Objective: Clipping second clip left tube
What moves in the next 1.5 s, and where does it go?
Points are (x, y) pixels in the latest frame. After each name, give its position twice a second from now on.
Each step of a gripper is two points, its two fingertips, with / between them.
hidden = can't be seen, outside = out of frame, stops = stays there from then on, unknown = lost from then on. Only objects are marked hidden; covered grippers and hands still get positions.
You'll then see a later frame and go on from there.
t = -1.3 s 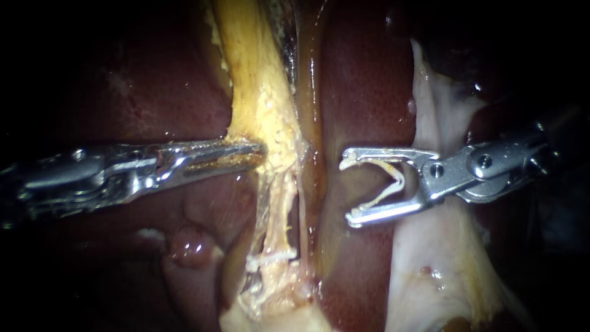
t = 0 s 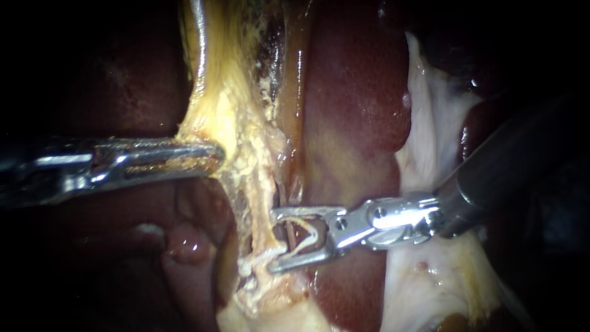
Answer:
white surgical clip: (297, 239) (275, 249) (257, 257) (254, 255)
right gripper: (272, 214)/(270, 268) (252, 226)/(247, 280) (234, 239)/(228, 285) (227, 252)/(226, 267)

